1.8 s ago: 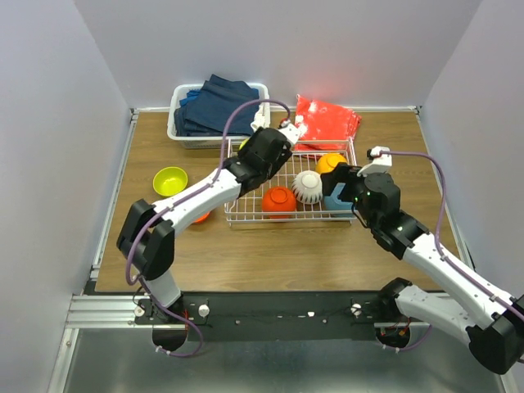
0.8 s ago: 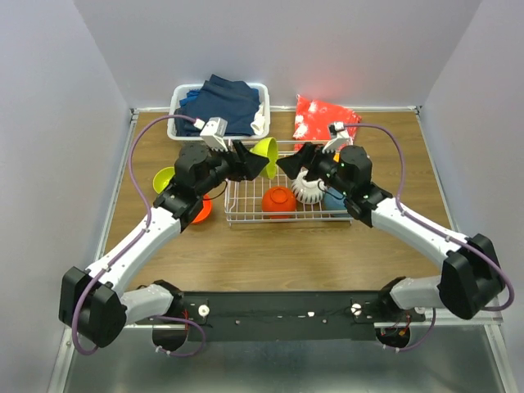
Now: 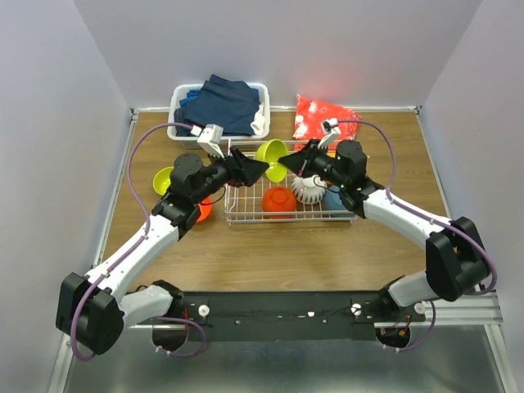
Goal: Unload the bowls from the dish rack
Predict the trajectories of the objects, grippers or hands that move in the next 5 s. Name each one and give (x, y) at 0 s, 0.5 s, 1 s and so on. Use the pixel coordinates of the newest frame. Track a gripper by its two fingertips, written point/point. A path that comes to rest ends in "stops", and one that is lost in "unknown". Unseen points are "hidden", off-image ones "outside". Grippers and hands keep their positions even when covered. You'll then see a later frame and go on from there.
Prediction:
lime green bowl: (272, 160) (287, 163) (296, 168) (299, 173) (302, 173) (298, 174) (239, 158) (191, 162) (173, 169) (171, 176) (172, 179)
robot's left gripper: (252, 161)/(268, 163) (234, 151)/(261, 155) (256, 159)/(280, 165) (276, 170)/(287, 173) (284, 170)/(284, 170) (279, 166)/(279, 166) (234, 146)/(234, 146) (171, 167)/(171, 167) (153, 175)/(153, 175) (156, 183)/(156, 183) (149, 187)/(161, 179)
robot's right gripper: (281, 159)/(281, 159) (304, 161)/(304, 161) (312, 169)/(312, 169) (315, 171)/(315, 171) (318, 174)/(318, 174) (309, 169)/(328, 169) (311, 161)/(337, 161) (311, 165)/(337, 164) (312, 164)/(338, 164) (312, 165)/(338, 165) (307, 169)/(332, 167)

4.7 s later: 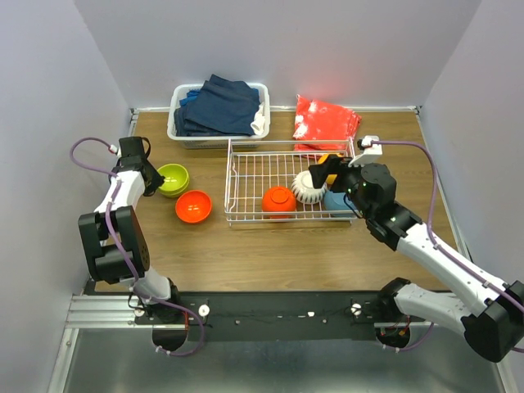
red-orange bowl: (278, 201) (278, 201) (277, 201) (275, 201) (271, 187) (279, 170) hidden (282, 165) (280, 164) stops
robot's left gripper: (155, 186)/(159, 184) (142, 183)/(161, 171) (161, 182)/(187, 176) (164, 180)/(190, 175) (169, 180)/(195, 177) stops
robot's right gripper: (311, 165)/(337, 165) (296, 173)/(320, 169) (284, 190)/(302, 186) (273, 197)/(289, 193) (270, 177)/(281, 175) (279, 161)/(293, 157) (266, 178)/(281, 163) (272, 189)/(283, 168) (275, 188)/(283, 167) (276, 181)/(281, 167) (277, 173)/(281, 166)

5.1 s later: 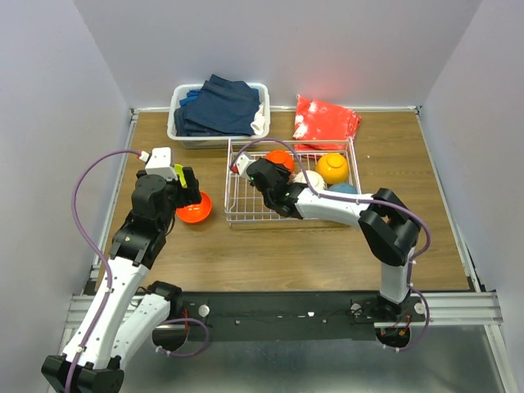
robot's right gripper: (275, 172)/(280, 165) (270, 181)/(279, 162) (268, 182)/(276, 159) (270, 180)/(276, 156) (269, 180)/(275, 156) (268, 181)/(274, 157) (269, 184)/(275, 160) (274, 184)/(280, 160) (275, 183)/(281, 160) (275, 178)/(280, 161) (273, 172)/(281, 155)

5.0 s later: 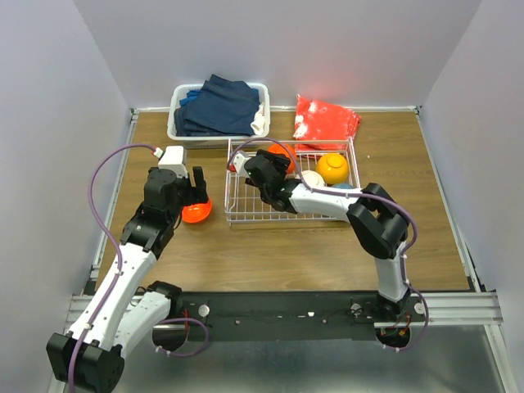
red-orange bowl: (280, 159) hidden (282, 153) (267, 162) (257, 167) (247, 171) (215, 179) (191, 192) (194, 201) stops
robot's left gripper: (177, 181)/(204, 182) (180, 181)/(206, 182) (195, 179)/(220, 182) (215, 168)/(236, 168) (237, 165)/(250, 165) (239, 167)/(239, 167) (194, 179)/(194, 179) (174, 201)/(174, 201) (176, 207)/(181, 205) (171, 203)/(182, 199) (175, 200)/(179, 198)
robot's right gripper: (273, 172)/(281, 155) (263, 166)/(278, 150) (271, 161)/(290, 151) (267, 166)/(281, 160) (261, 170)/(268, 165) (261, 170)/(269, 164) (267, 170)/(283, 162) (273, 171)/(291, 163) (274, 172)/(293, 164) (277, 175)/(298, 167) (281, 184)/(303, 177)

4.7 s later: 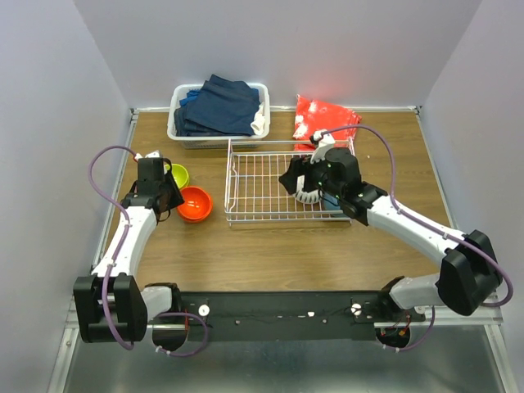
white bowl with dark stripes: (309, 187) (309, 187) (309, 187) (308, 187) (302, 183) (291, 172) (290, 166) stops
robot's left gripper: (172, 201)/(180, 198) (175, 201)/(177, 200) (175, 204)/(177, 203) (164, 196)/(178, 190) (166, 194)/(186, 188) stops
robot's right gripper: (280, 178)/(302, 171) (281, 185)/(303, 178) (281, 185)/(304, 177) (283, 188)/(306, 181) (275, 181)/(298, 174) (265, 164)/(287, 158) (270, 165)/(292, 155) (277, 185)/(292, 164) (283, 182)/(295, 161) (284, 178)/(294, 159) (284, 176)/(292, 161)

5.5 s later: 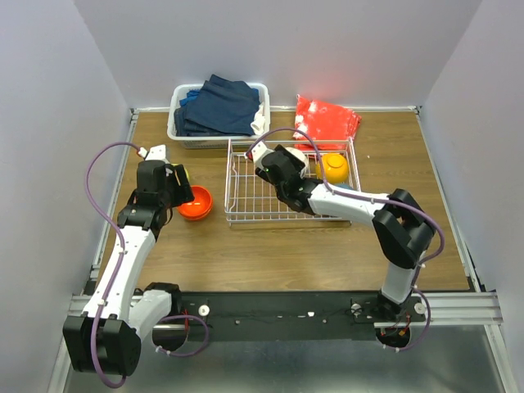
white bowl with dark stripes: (292, 162) hidden (287, 156) (267, 167) (263, 171) (254, 172) (212, 176) (166, 193) (157, 214) stops
robot's left gripper: (170, 192)/(191, 188) (181, 188)/(201, 185) (212, 175)/(230, 174) (238, 170)/(256, 169) (247, 166)/(254, 165) (245, 171)/(245, 171) (198, 172)/(198, 172) (138, 206)/(138, 206) (149, 226)/(149, 226) (142, 228)/(149, 218) (132, 216)/(150, 195)
robot's right gripper: (278, 170)/(291, 156) (271, 167)/(288, 157) (279, 154)/(294, 152) (271, 160)/(281, 161) (268, 166)/(275, 167) (270, 163)/(277, 165) (276, 166)/(288, 163) (283, 168)/(300, 164) (291, 164)/(311, 160) (294, 165)/(314, 161) (295, 168)/(318, 165)

